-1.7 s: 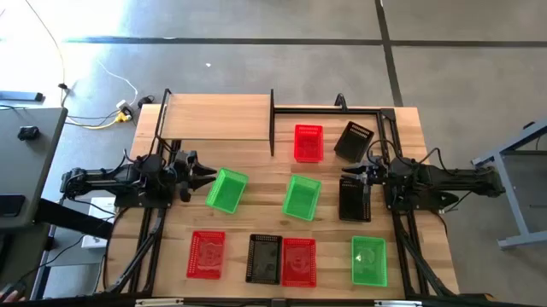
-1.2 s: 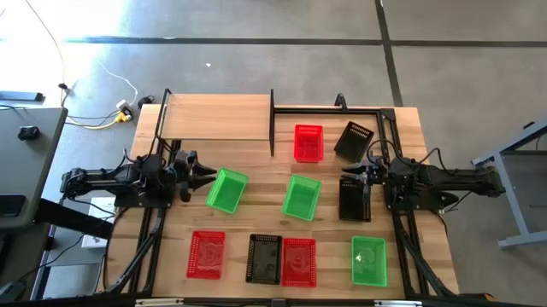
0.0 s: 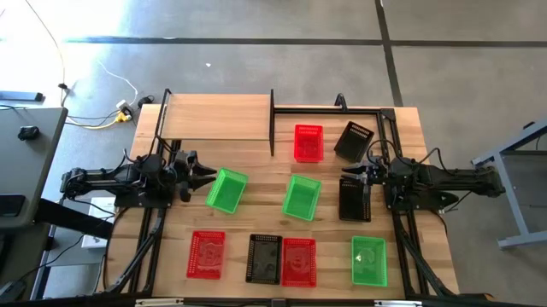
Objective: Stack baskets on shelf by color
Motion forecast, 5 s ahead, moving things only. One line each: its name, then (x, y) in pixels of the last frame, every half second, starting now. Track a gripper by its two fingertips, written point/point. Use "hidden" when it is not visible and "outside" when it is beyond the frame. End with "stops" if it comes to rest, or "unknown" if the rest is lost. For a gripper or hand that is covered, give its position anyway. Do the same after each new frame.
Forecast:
robot's right gripper: (340, 176)/(341, 171) (340, 175)/(341, 171) (340, 175)/(341, 171) (340, 175)/(341, 171) (340, 175)/(341, 171) (340, 174)/(341, 170) (351, 153)/(350, 150) (357, 133)/(358, 128) (339, 134)/(341, 128) (318, 144)/(320, 139) (309, 160)/(311, 155)

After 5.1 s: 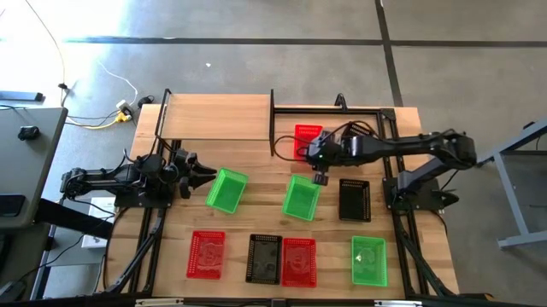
red plastic basket: (309, 143) (309, 143) (309, 143) (309, 143) (310, 143) (309, 141) (306, 131) (297, 99) (286, 70) (274, 63) (262, 71)
robot's right gripper: (309, 162)/(310, 157) (308, 166)/(309, 160) (309, 162)/(310, 157) (310, 161)/(311, 157) (311, 164)/(312, 160) (311, 161)/(311, 161) (304, 149)/(304, 149) (295, 121)/(295, 121) (280, 94)/(280, 94) (269, 88)/(269, 88) (259, 107)/(259, 107)

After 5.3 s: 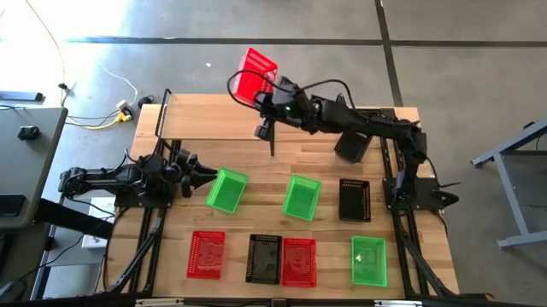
red plastic basket: (255, 77) (250, 101) (251, 113) stops
robot's left gripper: (218, 173)/(218, 177) (219, 174)/(218, 178) (219, 174)/(218, 178) (219, 174)/(218, 178) (219, 174)/(218, 178) (219, 174)/(218, 178) (219, 174)/(218, 179) (219, 173)/(218, 179) (216, 176)/(215, 182) (214, 184)/(212, 192) (220, 199)/(218, 207)
robot's right gripper: (254, 103)/(254, 103) (253, 124)/(253, 124) (256, 134)/(256, 134) (255, 135)/(255, 135) (257, 134)/(257, 134) (257, 133)/(258, 129) (254, 135)/(255, 129) (253, 136)/(254, 130) (256, 126)/(258, 120) (263, 115)/(266, 109) (270, 108)/(273, 102)

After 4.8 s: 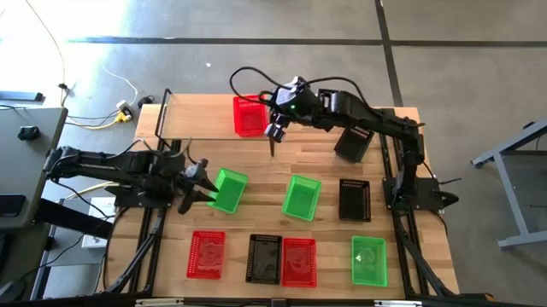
green plastic basket: (227, 190) (227, 190) (227, 190) (226, 189) (220, 182) (201, 158) (188, 139) (181, 124) (181, 117) stops
robot's left gripper: (219, 193)/(216, 202) (220, 205)/(217, 213) (220, 202)/(219, 210) (219, 208)/(218, 209) (213, 199)/(213, 199) (196, 177)/(196, 177) (185, 160)/(185, 160) (178, 147)/(178, 147) (180, 139)/(180, 139) (178, 136)/(178, 136) (175, 133)/(175, 133)

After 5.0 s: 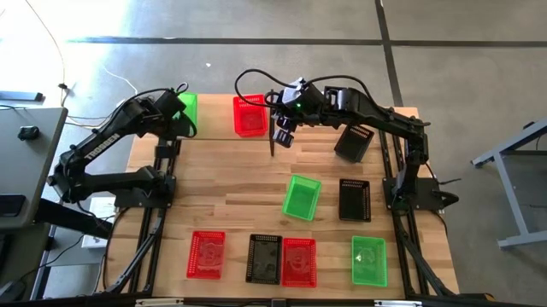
robot's left gripper: (175, 133)/(175, 133) (173, 131)/(173, 133) (172, 127)/(171, 132) (166, 120)/(166, 126) (172, 125)/(173, 130) (175, 128)/(176, 134) (190, 150)/(191, 155) (194, 175)/(194, 179) (188, 180)/(188, 185) stops
robot's right gripper: (273, 117)/(275, 111) (273, 117)/(275, 111) (273, 117)/(275, 111) (269, 128)/(271, 122) (267, 141)/(269, 134) (264, 162)/(266, 155) (253, 195)/(255, 188) (250, 235)/(250, 227) (248, 267)/(248, 255) (257, 283)/(256, 272) (263, 288)/(262, 278)

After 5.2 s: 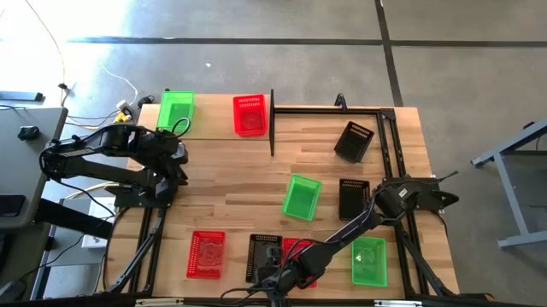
black plastic basket: (264, 259) (264, 259) (260, 256) (247, 240) (233, 219) (220, 195) (214, 154) (207, 123) (209, 106) (211, 112) (214, 113)
robot's left gripper: (187, 180)/(187, 184) (187, 180)/(187, 184) (187, 180)/(187, 184) (187, 180)/(187, 184) (187, 180)/(187, 184) (188, 172)/(189, 177) (188, 171)/(189, 176) stops
robot's right gripper: (265, 289)/(264, 279) (267, 286)/(266, 276) (265, 280)/(265, 279) (251, 269)/(251, 269) (240, 247)/(240, 247) (226, 215)/(226, 215) (220, 174)/(220, 174) (212, 144)/(212, 144) (211, 130)/(211, 130) (213, 134)/(213, 134) (217, 134)/(217, 134)

